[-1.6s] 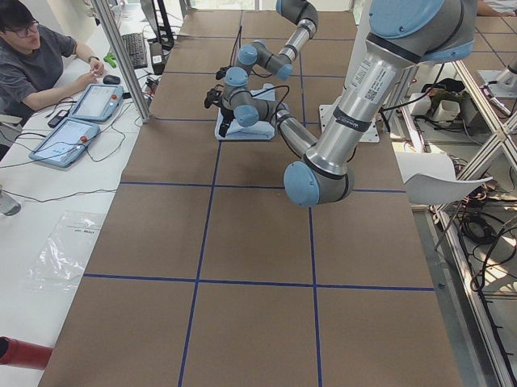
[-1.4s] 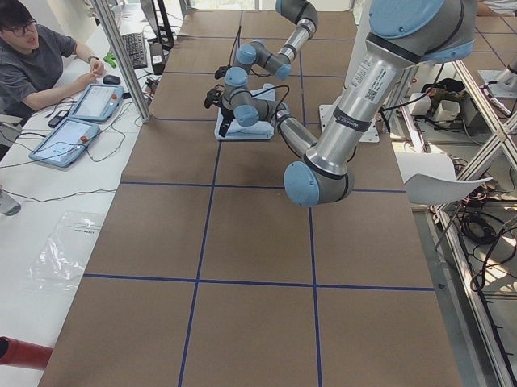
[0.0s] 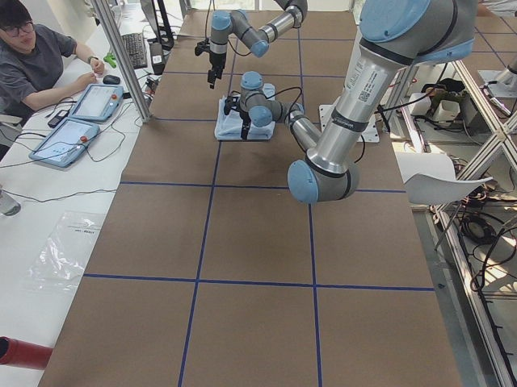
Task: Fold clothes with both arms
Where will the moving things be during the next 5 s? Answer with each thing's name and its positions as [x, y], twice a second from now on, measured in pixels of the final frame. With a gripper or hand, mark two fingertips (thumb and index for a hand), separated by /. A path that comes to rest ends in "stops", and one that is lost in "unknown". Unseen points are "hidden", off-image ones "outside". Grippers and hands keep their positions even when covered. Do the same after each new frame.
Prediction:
hand on the left: [94, 73]/[97, 77] [94, 73]/[97, 77] [94, 73]/[97, 77] [94, 73]/[97, 77] [94, 73]/[97, 78] [93, 73]/[97, 78] [93, 73]/[96, 78] [92, 73]/[96, 78] [91, 73]/[95, 78] [89, 75]/[93, 79] [81, 78]/[86, 82]
robot's left gripper: [245, 139]/[249, 124] [254, 144]/[258, 130] [257, 147]/[261, 134] [259, 149]/[264, 135] [260, 136]/[265, 121] [248, 128]/[255, 114] [230, 145]/[243, 132] [214, 179]/[230, 164] [213, 223]/[228, 203] [220, 250]/[235, 226] [228, 255]/[241, 229]
robot's right gripper: [213, 88]/[219, 79] [214, 80]/[219, 71] [214, 81]/[220, 72] [214, 81]/[220, 72] [215, 80]/[220, 71] [216, 63]/[219, 54] [228, 39]/[227, 31] [246, 23]/[244, 15] [258, 18]/[257, 10] [265, 7]/outside [269, 6]/outside

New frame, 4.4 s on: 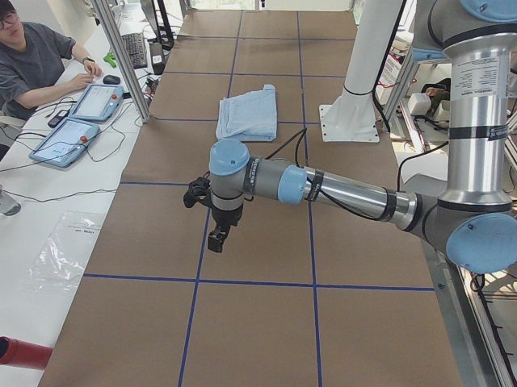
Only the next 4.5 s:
green plastic tool: [110, 59] [110, 59] [110, 59] [109, 59] [107, 59] [106, 59] [103, 59] [96, 59] [88, 58] [82, 58]
hand on the left: [90, 74]/[94, 78] [82, 77]/[87, 81] [73, 80]/[80, 85] [63, 83]/[71, 87] [52, 85]/[60, 88] stops
hand on the right: [92, 73]/[97, 77] [92, 71]/[99, 73] [92, 69]/[100, 70] [95, 65]/[103, 66] [98, 60]/[107, 62] [100, 54]/[109, 56] [101, 49]/[108, 49] [97, 49]/[105, 48] [93, 49]/[102, 47] [90, 48]/[99, 47]
robot's left gripper: [219, 250]/[233, 226] [227, 254]/[240, 229] [235, 262]/[246, 235] [242, 268]/[252, 241] [245, 270]/[255, 243] stops

